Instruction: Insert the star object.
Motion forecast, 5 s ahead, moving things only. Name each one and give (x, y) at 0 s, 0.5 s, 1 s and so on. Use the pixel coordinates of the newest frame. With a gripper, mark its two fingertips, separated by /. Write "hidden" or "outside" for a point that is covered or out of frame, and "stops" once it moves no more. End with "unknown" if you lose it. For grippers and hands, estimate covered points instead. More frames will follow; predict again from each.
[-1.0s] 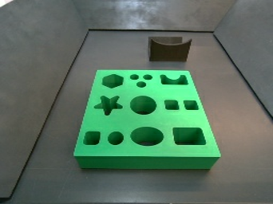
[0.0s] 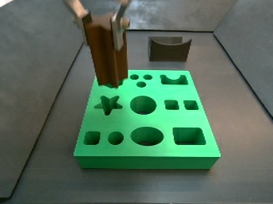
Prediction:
brown star peg: (107, 51) (105, 61) (102, 71) (101, 78) (104, 80) (104, 81) (103, 82) (94, 82) (92, 82) (97, 85) (93, 86)
green shape-sorter board: (145, 118) (145, 119) (144, 119) (145, 120) (146, 121) (142, 120) (141, 120) (138, 120) stops
robot gripper: (88, 43)/(119, 49) (89, 55)/(113, 61) (90, 66)/(107, 74) (90, 74)/(105, 83) (91, 76)/(107, 84) (90, 77)/(106, 85) (90, 77)/(105, 86) (82, 78)/(96, 86) (79, 78)/(93, 86) (84, 80)/(99, 89) (80, 81)/(96, 89)

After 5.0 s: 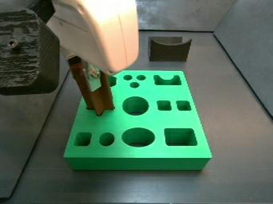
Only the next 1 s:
brown star peg: (93, 86) (88, 89) (93, 95)
green shape-sorter board: (137, 119) (131, 120) (130, 119)
robot gripper: (80, 81)/(96, 89) (76, 84)/(90, 93) (81, 90)/(96, 99)

